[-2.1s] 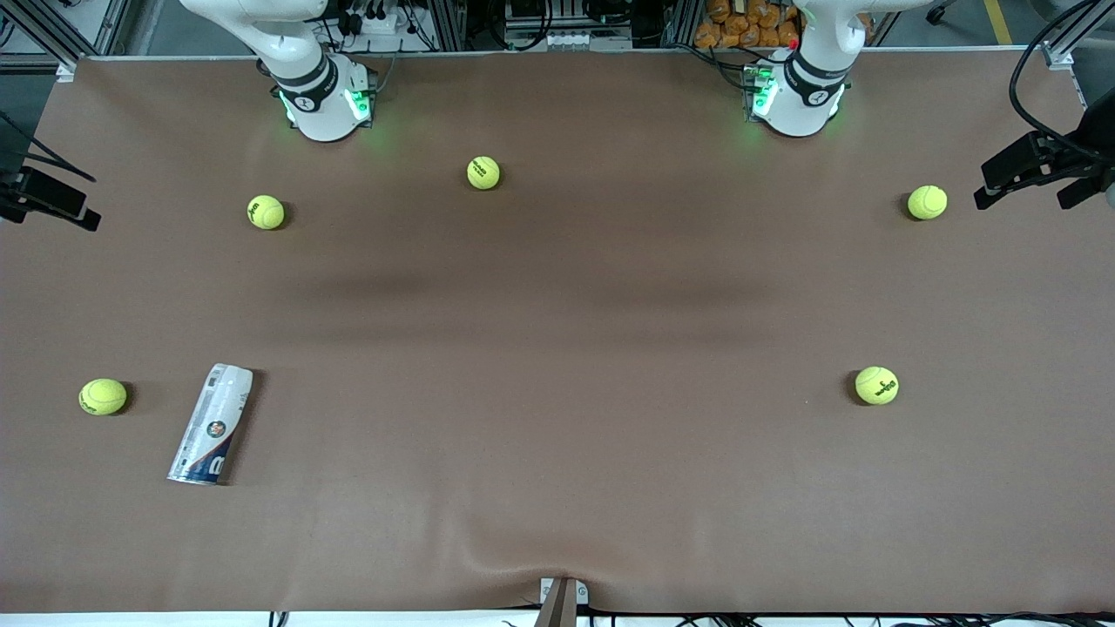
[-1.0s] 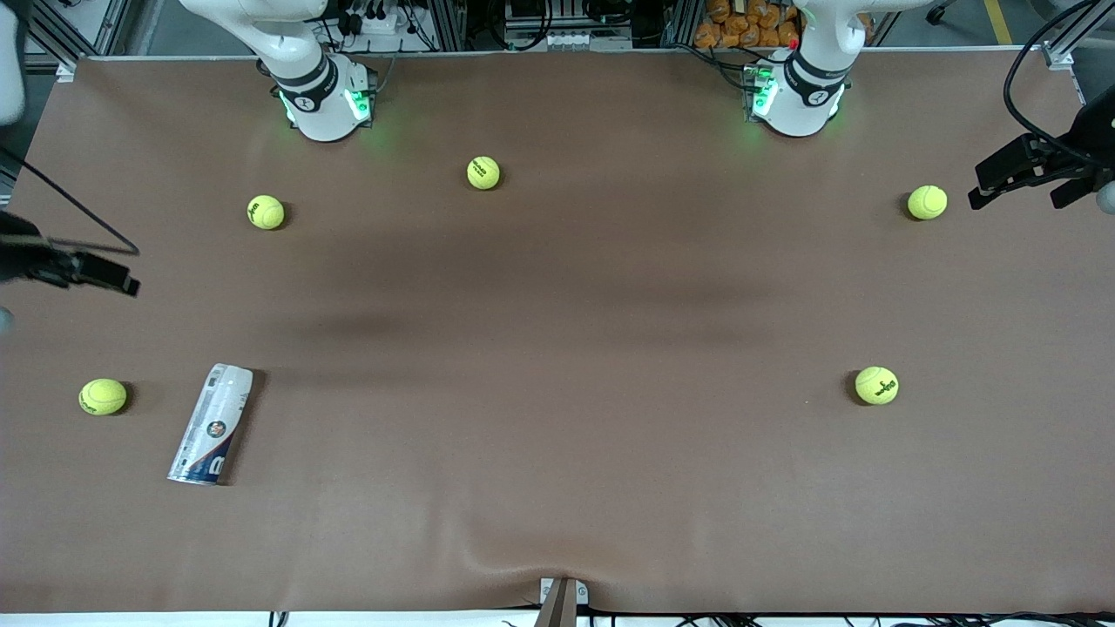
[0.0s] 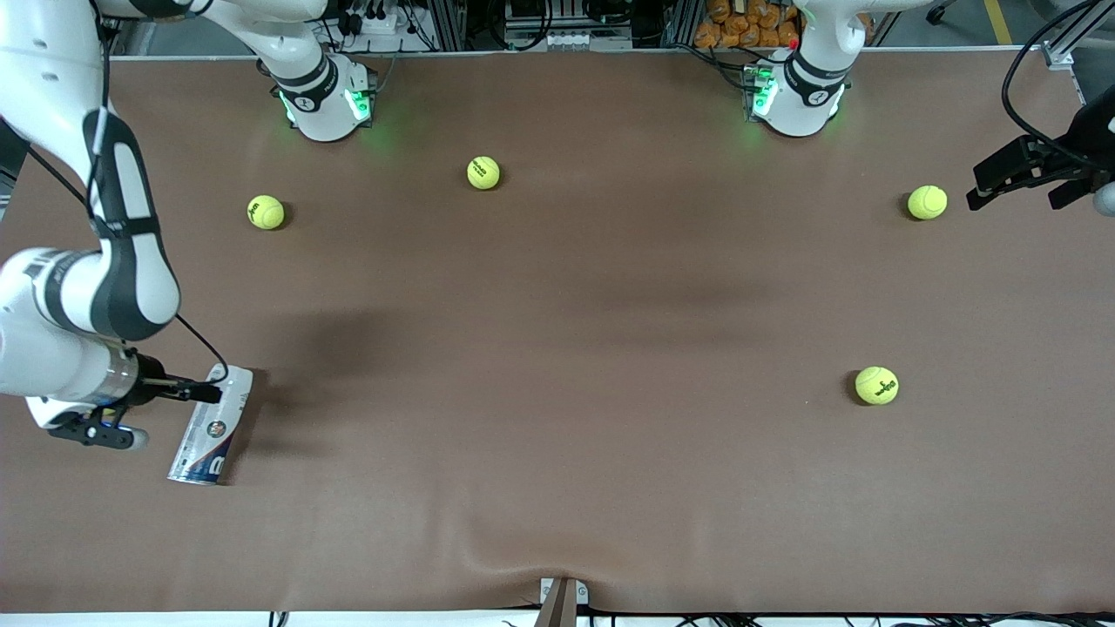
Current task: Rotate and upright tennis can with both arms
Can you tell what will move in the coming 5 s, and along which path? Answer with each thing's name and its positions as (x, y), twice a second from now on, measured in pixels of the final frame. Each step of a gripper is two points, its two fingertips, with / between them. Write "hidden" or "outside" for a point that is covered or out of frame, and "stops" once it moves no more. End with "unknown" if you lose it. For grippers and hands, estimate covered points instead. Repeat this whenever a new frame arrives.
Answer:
white and blue tennis ball can: (211, 423) (211, 423) (211, 425) (221, 425) (292, 415) (414, 386) (532, 335) (551, 334) stops
robot's left gripper: (973, 204)/(1049, 202) (974, 204)/(1050, 202) (975, 205)/(1050, 202) (976, 205)/(1052, 202) (976, 205)/(1052, 202) (976, 205)/(1052, 202) (969, 213)/(1043, 210) (961, 221)/(1034, 219) (946, 240)/(1016, 237) (918, 254)/(983, 255) (836, 276)/(880, 280)
robot's right gripper: (167, 388)/(215, 397) (187, 410)/(232, 420) (196, 416)/(238, 425) (214, 425)/(238, 426) (270, 420)/(295, 406) (409, 396)/(420, 371) (528, 355)/(528, 331) (551, 356)/(548, 323) (565, 355)/(560, 314) (518, 349)/(535, 304) (324, 404)/(376, 364)

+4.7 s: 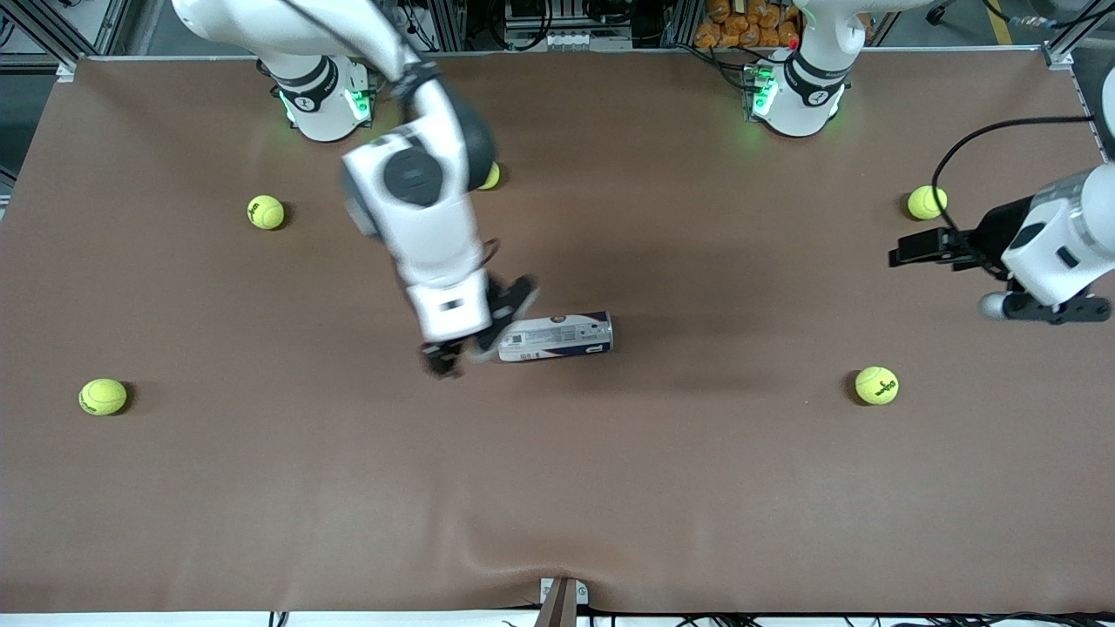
robot's left gripper: (889, 262)/(946, 265) (808, 300)/(843, 301) (748, 332)/(777, 329) (695, 338)/(718, 335) (643, 322)/(665, 327) (623, 327)/(637, 334) (600, 319)/(615, 326) (592, 321)/(606, 328) (585, 328)/(593, 333) (578, 339)/(579, 339) (555, 341)/(557, 341)
robot's right gripper: (451, 374)/(484, 330) (219, 398)/(284, 367) (39, 283)/(117, 281) (20, 227)/(93, 229) (28, 223)/(100, 224) (50, 220)/(118, 220) (89, 235)/(155, 233) (94, 243)/(159, 251) (55, 240)/(118, 253) (45, 238)/(108, 253) (41, 238)/(104, 253)

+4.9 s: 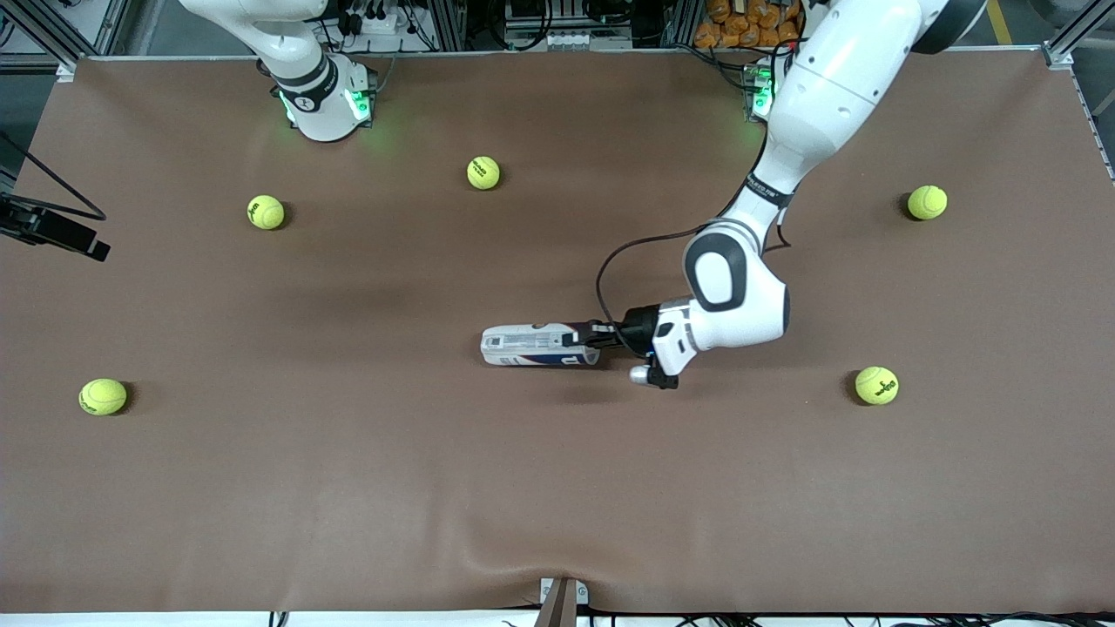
white and blue tennis ball can: (540, 345) (545, 333) (551, 319) (564, 304) (575, 301) (582, 305) stops
robot's left gripper: (561, 342)/(563, 342) (555, 344)/(557, 344) (546, 305)/(549, 305) (550, 292)/(553, 291) (552, 289)/(555, 288) (556, 296)/(559, 296) (543, 302)/(569, 297) (532, 303)/(577, 294) (534, 299)/(588, 287) (578, 268)/(637, 251) (700, 268)/(771, 261)

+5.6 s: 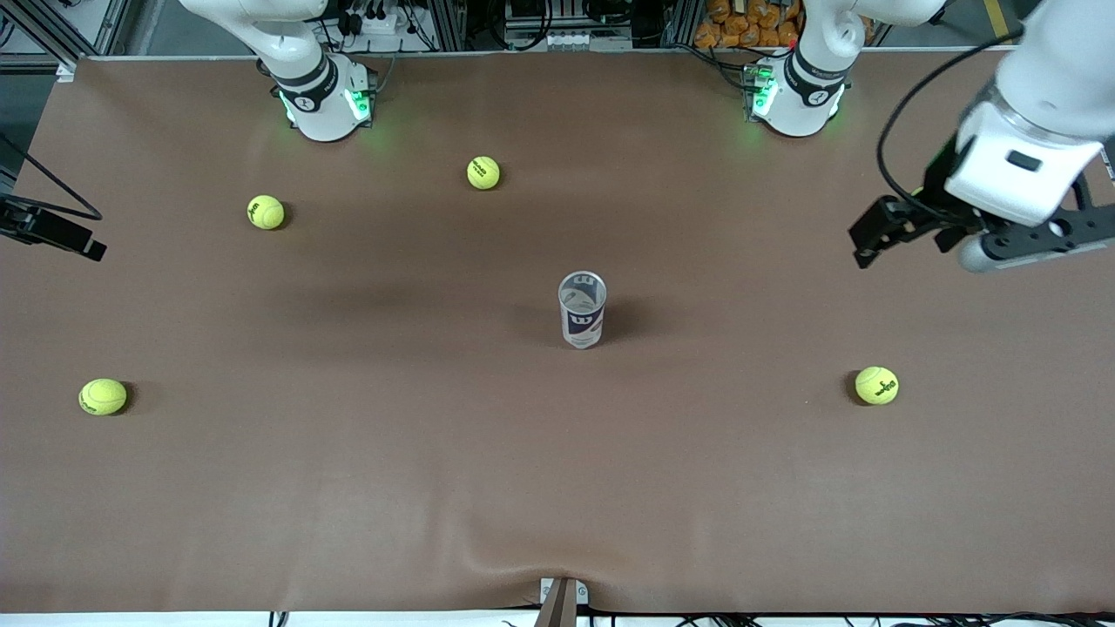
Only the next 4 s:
robot's left gripper: (862, 262)/(936, 247) (898, 259)/(971, 244) (953, 264)/(1023, 251) (950, 265)/(1019, 254) (936, 253)/(1003, 243) (957, 252)/(1023, 240) stops
robot's right gripper: (37, 237)/(100, 253) (37, 237)/(100, 253) (37, 238)/(100, 253) (37, 238)/(100, 253) (37, 240)/(100, 255) (47, 244)/(119, 253) (28, 242)/(98, 253) (13, 241)/(80, 251) (15, 241)/(82, 251)

